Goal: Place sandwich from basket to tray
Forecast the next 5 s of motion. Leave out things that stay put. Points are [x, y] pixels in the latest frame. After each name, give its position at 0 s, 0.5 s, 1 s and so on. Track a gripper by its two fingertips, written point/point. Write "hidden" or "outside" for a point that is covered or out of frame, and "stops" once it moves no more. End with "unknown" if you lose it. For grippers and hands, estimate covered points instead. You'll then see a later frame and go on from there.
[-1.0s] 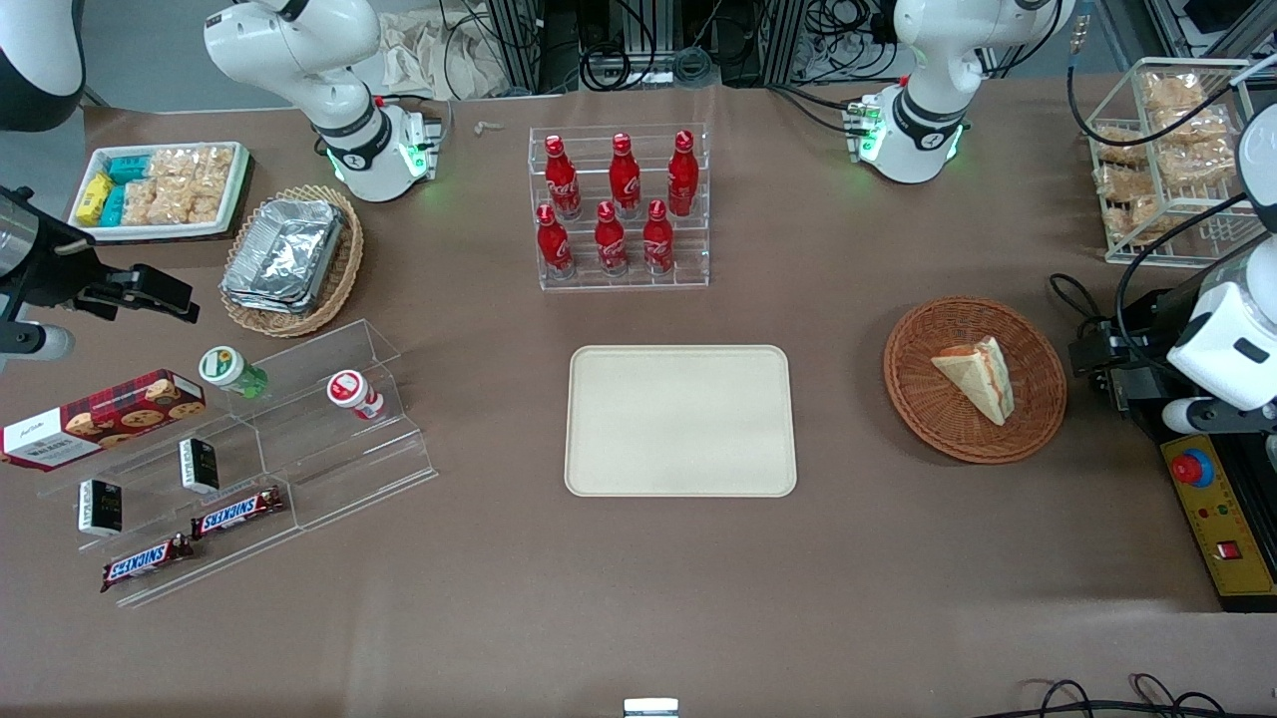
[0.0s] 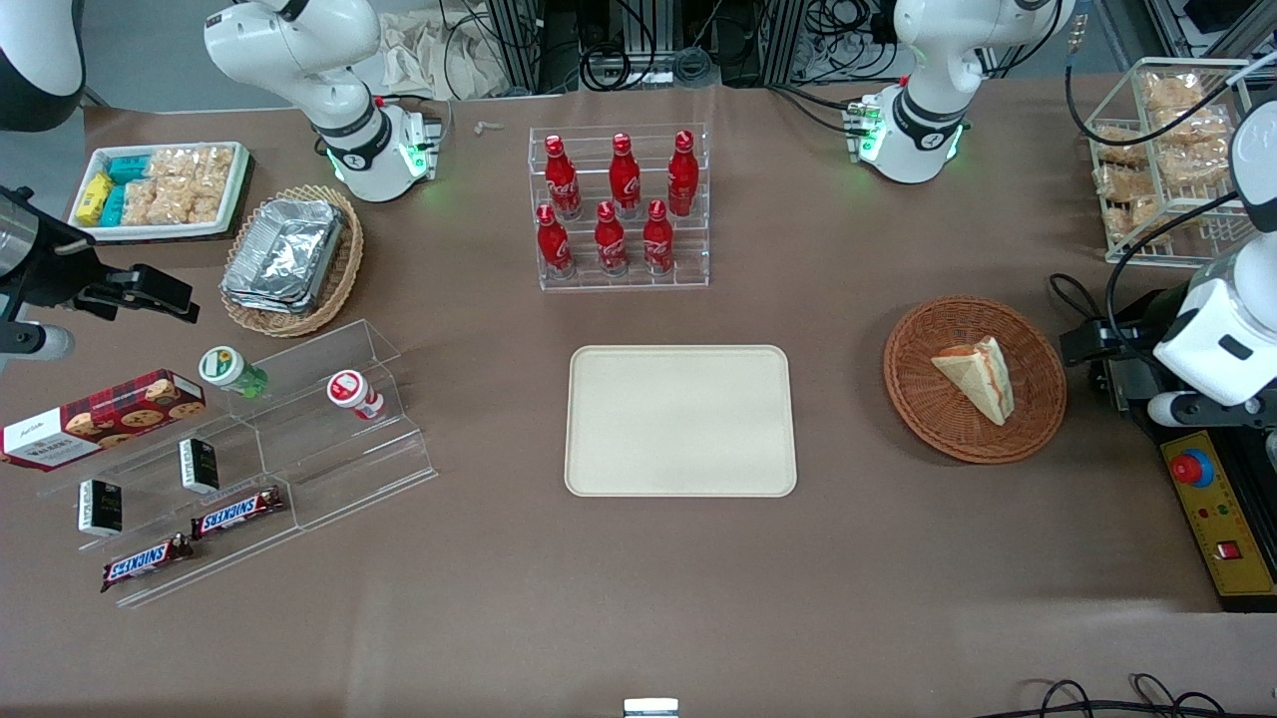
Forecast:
gripper: [1070, 361]/[1153, 358] [1067, 357]/[1149, 353] [1037, 339]/[1112, 330] [999, 339]/[1065, 327] [979, 345]/[1037, 329] [972, 363]/[1024, 343] [957, 371]/[1006, 350] [955, 370]/[995, 351] [965, 368]/[981, 359] [985, 365]/[995, 360] [987, 359]/[997, 355]

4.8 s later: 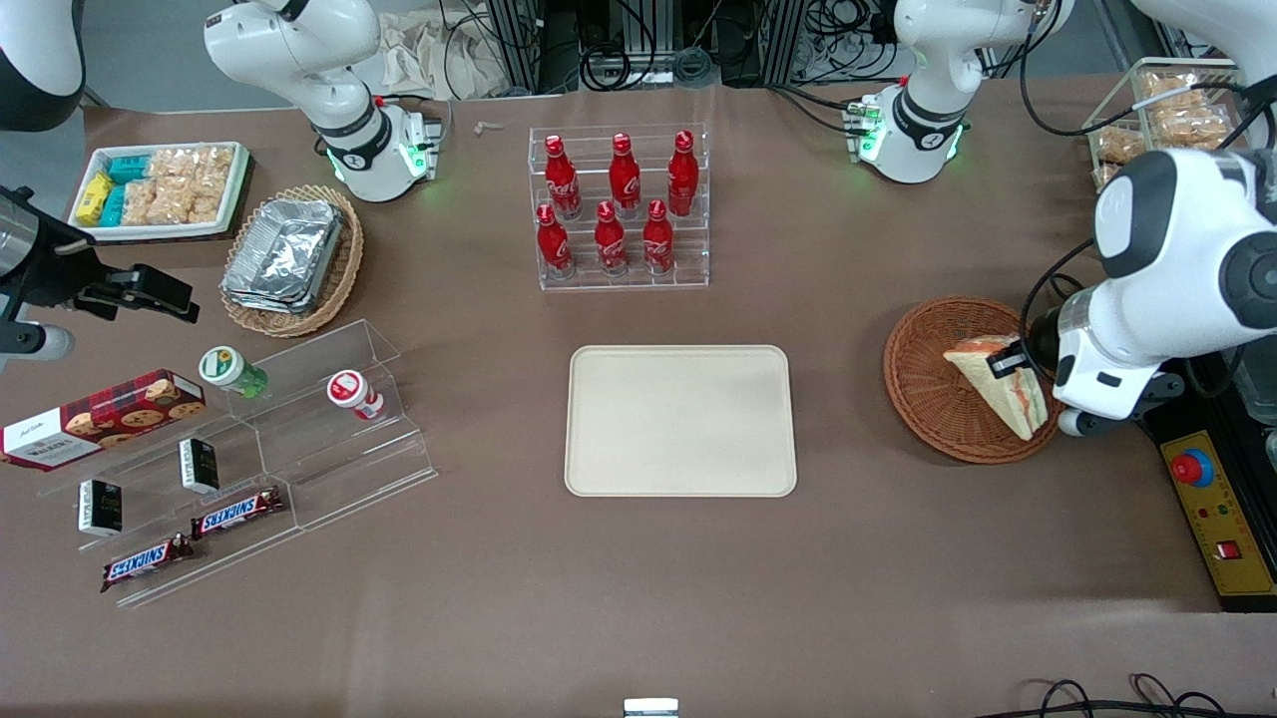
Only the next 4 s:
triangular sandwich: [1004, 381] [941, 384] [856, 391] hidden hidden hidden hidden hidden [760, 425]
gripper: [997, 363]/[1006, 358] [935, 360]/[945, 357] [835, 366]/[846, 365] [780, 384]/[789, 385] [762, 397]/[771, 397] [751, 403]/[776, 404] [783, 405]/[840, 402] [903, 393]/[969, 394] [1013, 374]/[1087, 381]

